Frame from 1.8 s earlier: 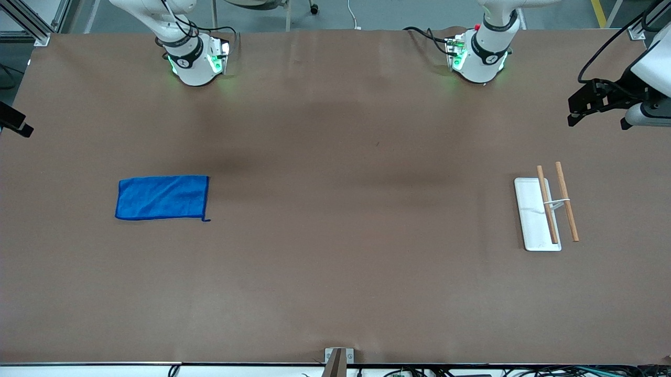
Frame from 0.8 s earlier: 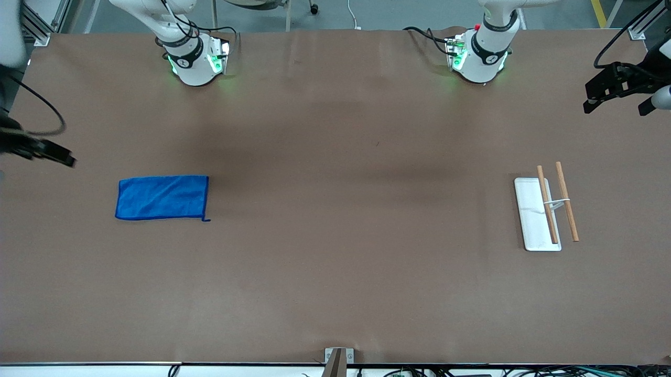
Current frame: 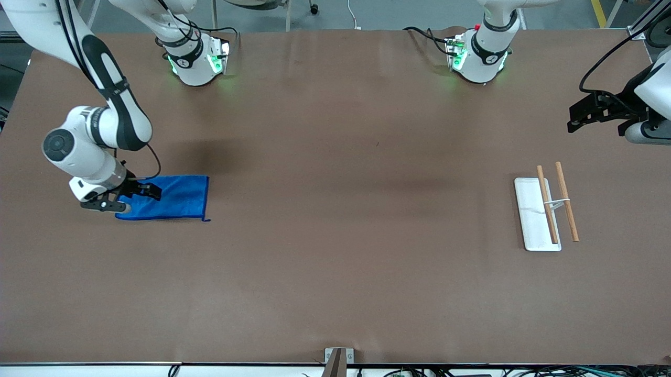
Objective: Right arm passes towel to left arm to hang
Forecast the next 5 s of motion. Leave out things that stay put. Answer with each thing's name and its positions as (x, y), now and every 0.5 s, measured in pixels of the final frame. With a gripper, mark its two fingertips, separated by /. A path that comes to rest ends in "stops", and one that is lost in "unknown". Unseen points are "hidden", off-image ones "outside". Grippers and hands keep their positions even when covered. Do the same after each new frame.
blue towel: (163, 198) (163, 198) (164, 198) (169, 196) (172, 196) (257, 198) (332, 177) (355, 163) (373, 152) stops
robot's left gripper: (570, 129)/(617, 132) (575, 128)/(622, 131) (576, 127)/(624, 130) (577, 127)/(624, 130) (577, 127)/(624, 130) (579, 127)/(627, 130) (613, 129)/(661, 135) (575, 128)/(617, 140) (465, 166)/(492, 181) (432, 182)/(442, 187) (412, 173)/(410, 173)
robot's right gripper: (132, 196)/(158, 198) (143, 195)/(166, 196) (155, 195)/(160, 196) (146, 189)/(148, 189) (165, 192)/(166, 192) (251, 189)/(252, 189) (325, 165)/(327, 165) (359, 142)/(360, 141) (367, 142)/(368, 142) stops

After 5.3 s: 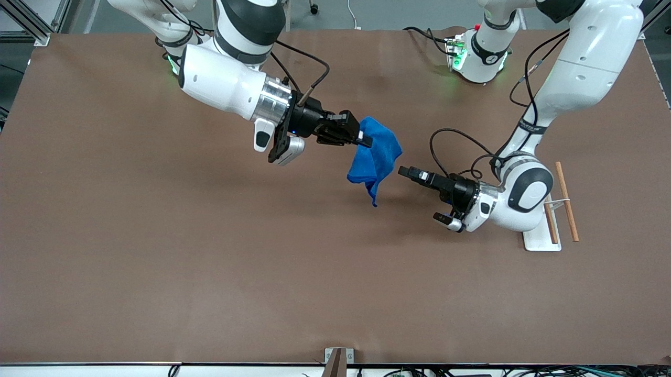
blue towel: (374, 156) (376, 155) (378, 154) (381, 156) (383, 158) (415, 181) (458, 212) (461, 204) (503, 215) (510, 211) (529, 200)
robot's left gripper: (409, 170)/(399, 169) (401, 165)/(387, 166) (397, 162)/(385, 164) (403, 166)/(393, 168) (397, 166)/(397, 166) (419, 174)/(418, 174) (452, 183)/(452, 183) (480, 196)/(481, 196) (507, 204)/(508, 203) (528, 197)/(528, 196) (554, 187)/(555, 186)
robot's right gripper: (370, 144)/(371, 144) (373, 141)/(374, 141) (373, 142)/(374, 141) (373, 142)/(374, 141) (373, 142)/(375, 141) (369, 142)/(377, 138) (263, 165)/(290, 156) (128, 178)/(161, 183) (30, 150)/(65, 160) outside/(32, 141) (0, 131)/(40, 139)

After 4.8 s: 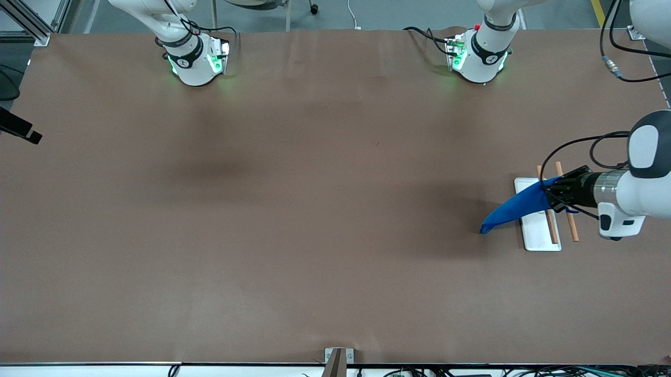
blue towel: (523, 203) (538, 196) (557, 182) (563, 192) (571, 197) (572, 198) (568, 197) (548, 199) stops
robot's left gripper: (543, 189)/(543, 188) (565, 175)/(566, 175) (586, 169)/(587, 168) (592, 186)/(593, 185) (615, 190)/(616, 190) (619, 190)/(621, 190) (622, 190)/(625, 189) (614, 196)/(633, 189) (615, 206)/(646, 198) (603, 184)/(641, 174) (597, 155)/(644, 149)

